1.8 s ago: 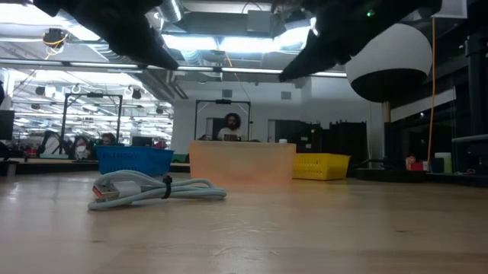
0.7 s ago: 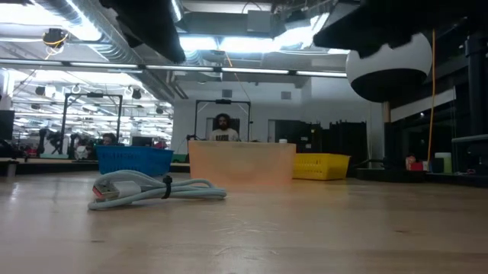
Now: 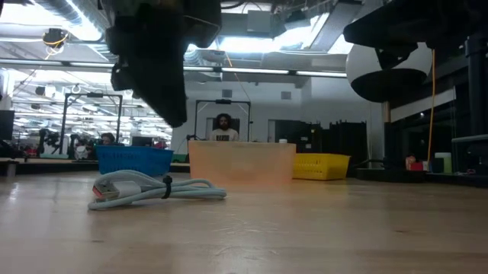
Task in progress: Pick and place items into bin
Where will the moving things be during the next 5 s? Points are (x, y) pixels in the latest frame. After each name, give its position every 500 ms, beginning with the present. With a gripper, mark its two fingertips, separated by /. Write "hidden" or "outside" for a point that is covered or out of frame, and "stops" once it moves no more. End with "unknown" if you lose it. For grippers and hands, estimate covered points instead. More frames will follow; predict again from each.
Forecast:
coiled white USB cable: (155, 190) (155, 190) (155, 190) (147, 188) (127, 167) (134, 129) (161, 85) (174, 81) (184, 86) (179, 91) (165, 91)
robot's left gripper: (177, 124)/(181, 121) (176, 117)/(188, 99) (166, 164)/(177, 159) (148, 204)/(151, 207) (117, 180)/(114, 180) (144, 127)/(140, 126) (170, 82)/(168, 80) (181, 65)/(179, 64) (194, 84)/(193, 83) (190, 92)/(191, 91) (169, 95)/(170, 95)
robot's right gripper: (344, 36)/(344, 37) (342, 37)/(342, 37) (322, 41)/(322, 41) (307, 53)/(307, 53) (299, 60)/(299, 60) (297, 62)/(297, 63) (297, 62)/(297, 63) (294, 51)/(294, 51) (280, 61)/(280, 61) (276, 64)/(277, 64) (279, 71)/(279, 71)

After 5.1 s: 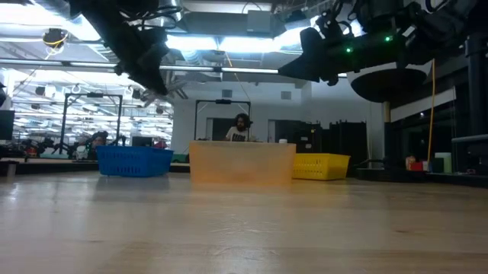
robot's left gripper: (164, 94)/(165, 94) (151, 110)/(152, 110) (140, 136)/(142, 137) (137, 151)/(139, 152) (141, 149)/(145, 150) (166, 94)/(167, 93) (153, 62)/(153, 62) (128, 40)/(128, 40) (129, 48)/(129, 48) (133, 60)/(133, 60) (134, 64)/(134, 64)
robot's right gripper: (279, 72)/(280, 72) (277, 70)/(277, 70) (277, 70)/(278, 70) (277, 70)/(278, 70) (277, 70)/(278, 70) (277, 70)/(277, 70) (267, 71)/(267, 71) (264, 59)/(264, 59) (271, 42)/(271, 42) (309, 30)/(309, 30) (388, 31)/(388, 31)

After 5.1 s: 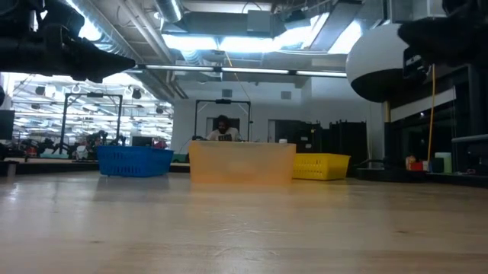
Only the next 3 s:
robot's right gripper: (398, 32)/(398, 32) (419, 31)/(419, 31) (418, 31)/(418, 32) (435, 33)/(435, 33) (457, 34)/(457, 34) stops

